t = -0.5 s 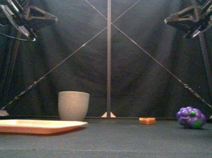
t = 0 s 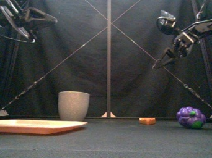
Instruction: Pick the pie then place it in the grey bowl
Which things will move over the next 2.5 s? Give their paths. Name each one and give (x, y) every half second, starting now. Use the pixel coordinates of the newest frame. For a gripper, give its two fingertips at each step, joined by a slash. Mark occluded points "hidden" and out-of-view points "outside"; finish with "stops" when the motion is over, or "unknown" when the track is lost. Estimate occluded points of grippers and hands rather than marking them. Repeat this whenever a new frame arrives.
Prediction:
robot's left gripper: (49, 23)/(49, 23) (51, 23)/(50, 23) (50, 28)/(50, 28) (49, 34)/(49, 34) (48, 36)/(48, 35) (48, 36)/(48, 36)
robot's right gripper: (155, 67)/(154, 67) (145, 78)/(147, 81) (145, 96)/(149, 100) (139, 108)/(147, 112) (142, 114)/(151, 115) (139, 117)/(150, 120)

